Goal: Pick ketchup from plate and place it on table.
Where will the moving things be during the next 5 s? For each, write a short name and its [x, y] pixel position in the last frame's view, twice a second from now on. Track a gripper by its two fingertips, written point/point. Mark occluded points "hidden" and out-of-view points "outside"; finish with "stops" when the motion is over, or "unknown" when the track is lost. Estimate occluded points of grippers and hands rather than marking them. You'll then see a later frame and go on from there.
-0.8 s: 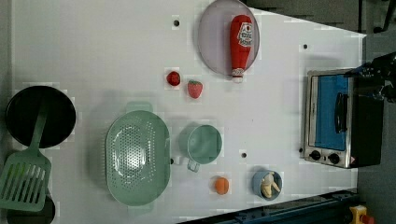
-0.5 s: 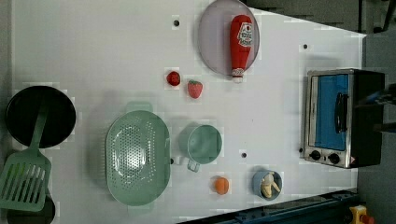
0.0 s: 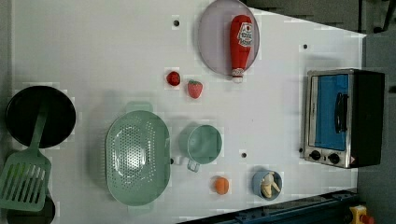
red ketchup bottle: [241, 46] [241, 46] [241, 46] [241, 45] [242, 44] [242, 43] [247, 44] [269, 46] [324, 54] [344, 84] [299, 108]
black robot gripper: outside outside [256, 60]/[276, 72] [251, 58]/[267, 68] [242, 55]/[252, 61] [233, 51]/[237, 55] [236, 50]/[238, 53] [257, 51]/[260, 54] [310, 59]/[316, 62] [329, 87]/[336, 90] [287, 111]/[292, 114]

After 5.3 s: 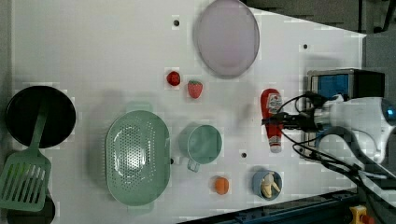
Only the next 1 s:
red ketchup bottle: [272, 118] [266, 120] [260, 122]
black robot gripper: [262, 121]/[265, 123] [289, 112]/[297, 121] [316, 102]/[328, 118]

